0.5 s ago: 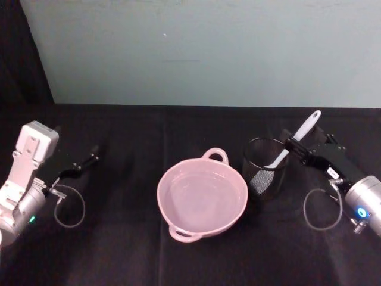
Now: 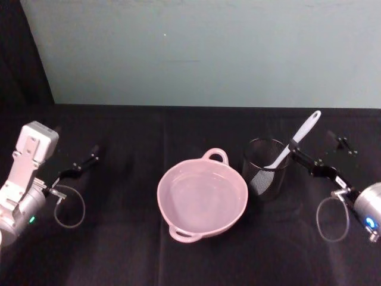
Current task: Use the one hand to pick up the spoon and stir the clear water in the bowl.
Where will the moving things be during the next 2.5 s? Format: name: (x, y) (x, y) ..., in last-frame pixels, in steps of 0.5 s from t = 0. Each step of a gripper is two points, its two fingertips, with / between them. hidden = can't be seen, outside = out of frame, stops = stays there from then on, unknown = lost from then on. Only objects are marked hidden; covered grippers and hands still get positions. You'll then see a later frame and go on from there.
robot's right gripper: (292, 146)/(326, 137) (310, 157)/(353, 144) (327, 167)/(371, 158) (324, 171)/(367, 162) stops

